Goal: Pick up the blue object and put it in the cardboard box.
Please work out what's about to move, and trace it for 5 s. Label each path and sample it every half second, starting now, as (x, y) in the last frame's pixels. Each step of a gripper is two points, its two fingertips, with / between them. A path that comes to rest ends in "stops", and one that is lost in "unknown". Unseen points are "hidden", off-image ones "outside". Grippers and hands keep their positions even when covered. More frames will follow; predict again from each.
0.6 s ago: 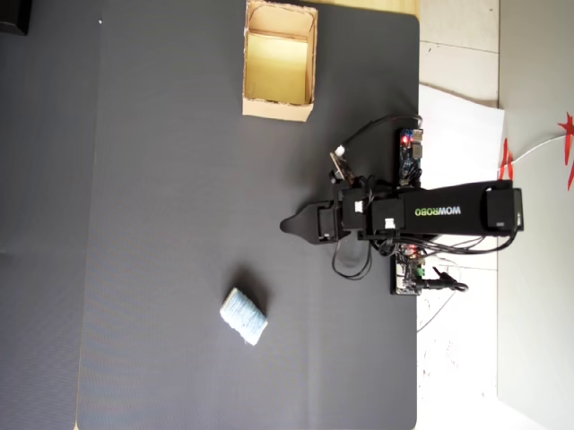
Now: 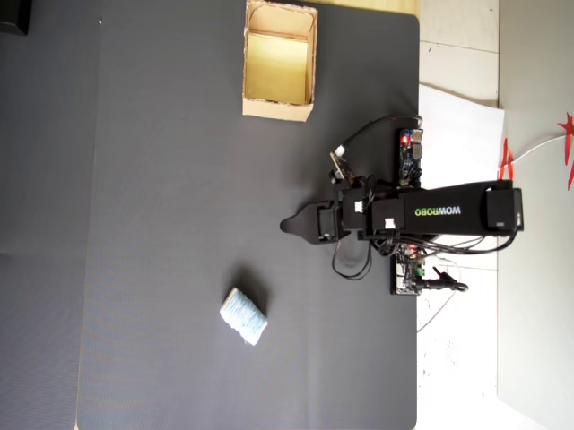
black robot gripper: (281, 226)/(284, 225) (281, 226)/(284, 225) (281, 226)/(284, 225) (281, 226)/(284, 225) (281, 230)/(285, 229) (283, 254)/(287, 251) (295, 291)/(302, 271) (277, 314)/(289, 286) (251, 333)/(269, 299) (235, 337)/(255, 307) (234, 331)/(254, 308)

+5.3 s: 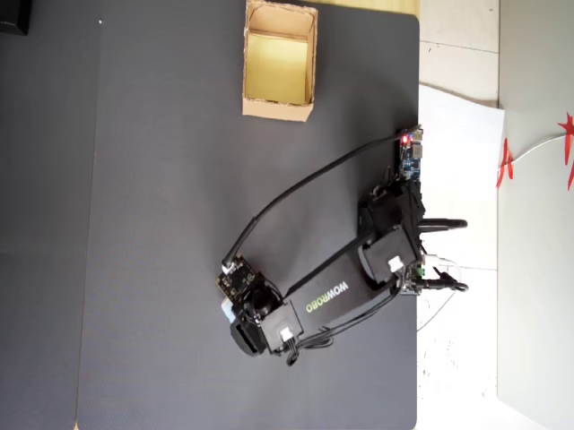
light blue spool of thread: (244, 316) (252, 312) (259, 259) (266, 207) (274, 138) (283, 66) (274, 55) stops
black robot gripper: (236, 326)/(256, 308) (244, 320)/(262, 305) (248, 266)/(269, 258) (252, 213)/(276, 211) (261, 136)/(280, 148) (272, 53)/(284, 81) (272, 33)/(282, 70) (273, 70)/(280, 102) (274, 136)/(280, 153) (275, 202)/(279, 205) (279, 218)/(283, 218)

